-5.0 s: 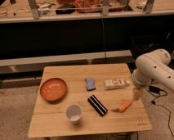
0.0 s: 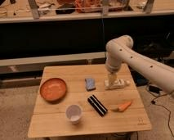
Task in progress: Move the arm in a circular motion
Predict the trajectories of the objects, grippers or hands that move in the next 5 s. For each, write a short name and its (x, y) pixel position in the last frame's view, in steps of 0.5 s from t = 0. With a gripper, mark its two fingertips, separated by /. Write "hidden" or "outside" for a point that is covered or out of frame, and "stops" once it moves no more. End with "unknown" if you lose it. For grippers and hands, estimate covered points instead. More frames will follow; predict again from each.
robot's right gripper: (110, 86)/(105, 70) (115, 90)/(109, 73) (114, 92)/(107, 75) (116, 95)/(107, 78) (118, 97)/(109, 80) (117, 96)/(107, 79) (117, 97)/(106, 80) (116, 97)/(104, 81) (114, 96)/(102, 80) (115, 94)/(102, 78) (114, 92)/(102, 77)

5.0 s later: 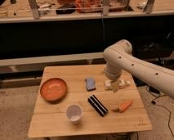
robot's right gripper: (114, 92)/(102, 77) (115, 92)/(103, 76) (118, 93)/(106, 77) (113, 94)/(101, 79) (114, 93)/(102, 78) (114, 92)/(102, 77) (114, 93)/(101, 78) (113, 93)/(100, 78) (114, 92)/(101, 77) (115, 91)/(102, 76) (115, 94)/(102, 79)

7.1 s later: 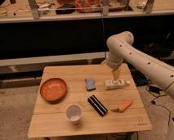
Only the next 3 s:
robot's right gripper: (115, 81)/(102, 68) (127, 89)/(117, 75) (133, 97)/(122, 81) (122, 105)/(111, 87) (108, 102)/(95, 85) (105, 89)/(91, 75) (105, 78)/(91, 67)

